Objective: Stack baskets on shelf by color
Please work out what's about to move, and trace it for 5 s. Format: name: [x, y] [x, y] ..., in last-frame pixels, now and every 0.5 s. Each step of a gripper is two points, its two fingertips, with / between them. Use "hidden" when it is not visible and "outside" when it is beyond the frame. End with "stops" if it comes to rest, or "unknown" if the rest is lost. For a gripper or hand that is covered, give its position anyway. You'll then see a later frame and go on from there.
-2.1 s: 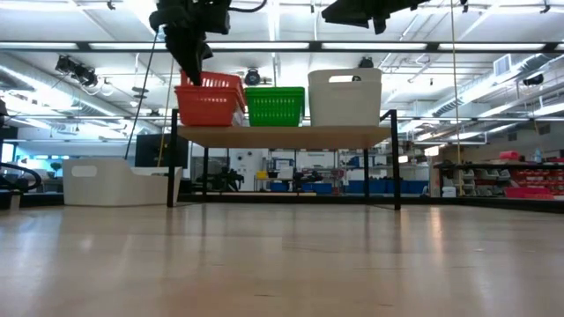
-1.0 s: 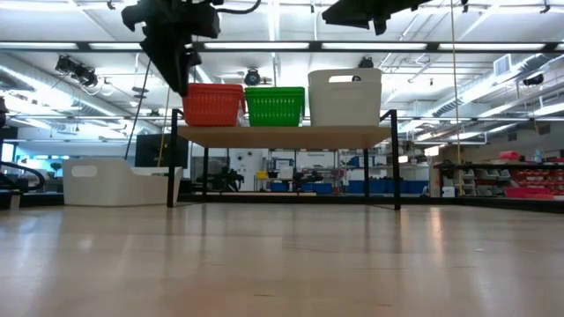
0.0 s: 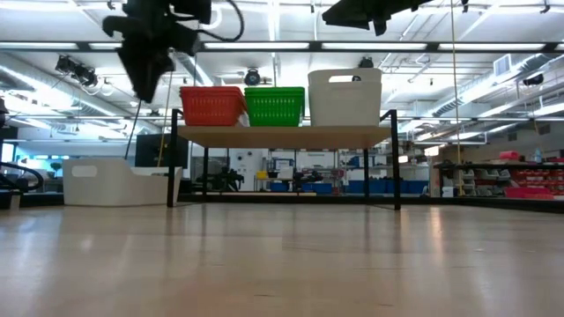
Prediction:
white plastic basket: [122, 182] [122, 182] [121, 182] [120, 182] [120, 182] [104, 182] [94, 173] [91, 164] [134, 164] [251, 170] [303, 179]
robot's left gripper: [150, 102]/[144, 99] [109, 113]/[102, 111] [91, 145]/[82, 148] [109, 148]/[99, 152] [99, 167]/[89, 172] [110, 157]/[110, 157] [109, 151]/[109, 151] [111, 125]/[111, 125] [155, 125]/[155, 125] [307, 118]/[307, 118] [341, 86]/[345, 76]
robot's right gripper: [322, 18]/[324, 22] [322, 18]/[324, 21] [320, 7]/[323, 10] [321, 11]/[323, 14] [320, 8]/[322, 11] [320, 8]/[323, 11] [320, 8]/[323, 11] [320, 8]/[323, 11] [323, 1]/[324, 7] [389, 8]/[386, 17] [442, 49]/[437, 56]

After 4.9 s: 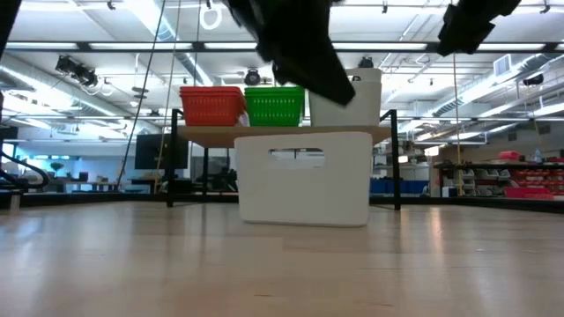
white plastic basket: [303, 179] [303, 179] [303, 179] [303, 179] [303, 179] [300, 180] [288, 146] [264, 75] [270, 15] [298, 4] [323, 18]
robot's left gripper: [344, 107]/[347, 102] [251, 33]/[249, 21] [198, 39]/[192, 20] [165, 36]/[151, 18] [150, 19]/outside [149, 21]/outside [149, 21]/outside [149, 22]/outside [149, 23]/[131, 1] [147, 26]/[130, 5] [147, 28]/[129, 7]
robot's right gripper: [442, 48]/[438, 56] [409, 64]/[405, 72] [329, 57]/[327, 71] [281, 132]/[289, 137] [282, 156]/[290, 156] [293, 159]/[294, 159] [288, 116]/[288, 116] [268, 25]/[268, 25] outside outside outside

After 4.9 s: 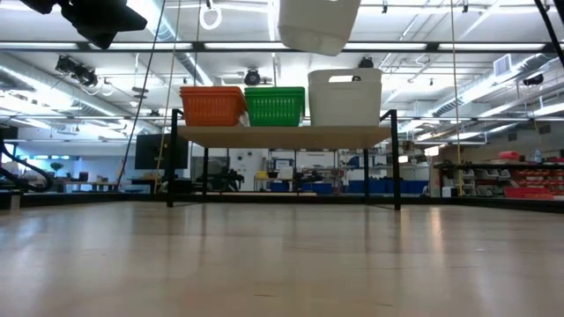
white plastic basket: [319, 11] [337, 50] [338, 54] [339, 59] [342, 69] [344, 70] [344, 80] [345, 84] stops
robot's left gripper: [147, 28]/[129, 7] [146, 31]/[128, 10] [144, 57]/[129, 39] [148, 43]/[134, 22] stops
robot's right gripper: outside [336, 28]/[336, 29] [336, 35]/[336, 35] [336, 35]/[336, 35] [341, 51]/[341, 51] [342, 50]/[342, 50] [346, 40]/[346, 43] [364, 52]/[361, 56] [374, 93]/[372, 91] [352, 91]/[351, 89] [367, 96]/[366, 93]

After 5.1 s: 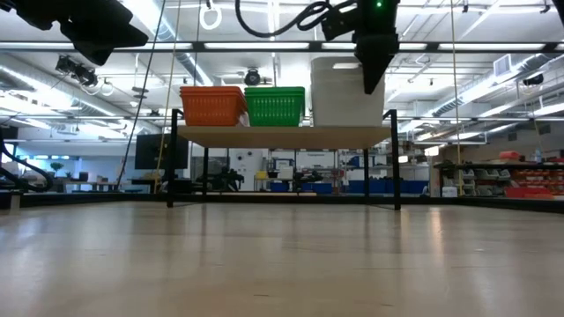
robot's left gripper: [148, 44]/[133, 23] [148, 44]/[133, 24] [178, 18]/[170, 3] [210, 15]/[209, 13] outside [149, 36]/[149, 36] [150, 59]/[150, 59] [153, 87]/[152, 87] [145, 78]/[145, 78] stops
robot's right gripper: [368, 95]/[367, 91] [368, 91]/[368, 88] [338, 68]/[336, 72] [345, 18]/[345, 25] [388, 35]/[388, 35] [407, 39]/[407, 39] [419, 85]/[419, 85] [418, 87]/[417, 87] [437, 91]/[437, 91] [435, 98]/[435, 98] [434, 88]/[434, 88]

